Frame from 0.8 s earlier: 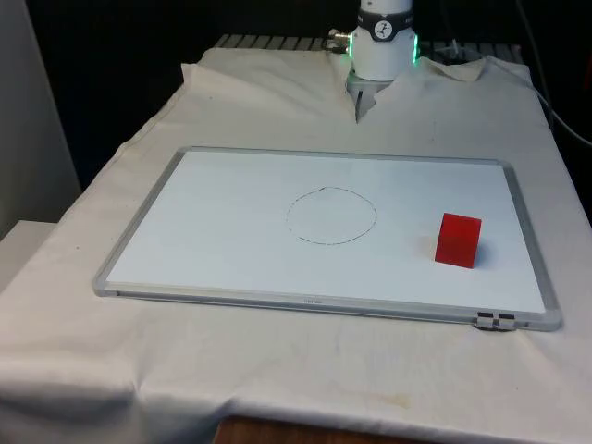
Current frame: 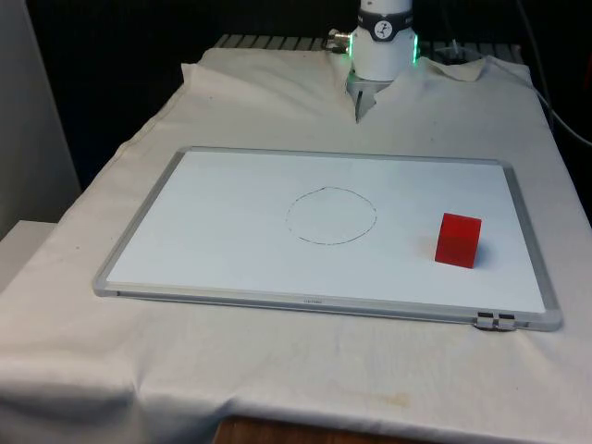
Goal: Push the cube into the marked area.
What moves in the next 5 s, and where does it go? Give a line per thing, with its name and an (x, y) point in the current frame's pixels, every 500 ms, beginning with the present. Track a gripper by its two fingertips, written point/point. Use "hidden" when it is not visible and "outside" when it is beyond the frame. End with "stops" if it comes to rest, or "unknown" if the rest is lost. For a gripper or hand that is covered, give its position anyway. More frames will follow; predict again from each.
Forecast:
red cube: (458, 241) (458, 241) (458, 241) (458, 241) (458, 241) (458, 241) (458, 241) (458, 241) (457, 241) (439, 240) (416, 240)
black gripper: outside outside outside outside (548, 124)/(553, 125) (534, 166)/(540, 167) (520, 209)/(526, 210) (511, 229)/(518, 230) (488, 241)/(493, 242) (462, 244)/(468, 245) (438, 245)/(444, 246)

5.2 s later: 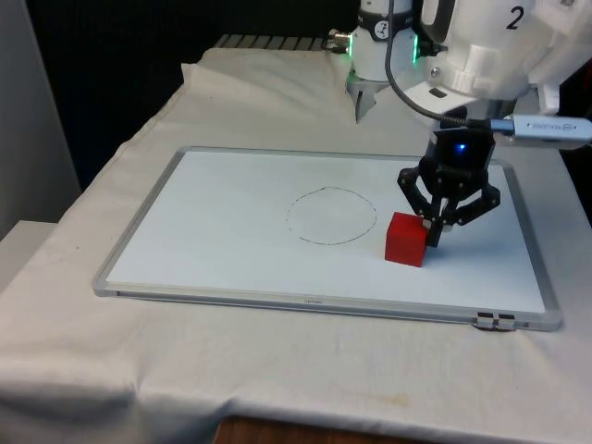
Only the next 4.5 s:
red cube: (407, 240) (388, 239) (365, 233) (352, 228) (351, 221) (352, 214) (353, 208) stops
black gripper: (428, 245)/(434, 247) (407, 251)/(413, 253) (380, 250)/(386, 252) (351, 251)/(357, 254) (341, 242)/(347, 245) (337, 231)/(342, 234) (332, 220)/(338, 222) (337, 204)/(343, 207) (345, 187)/(351, 190) (351, 174)/(357, 177)

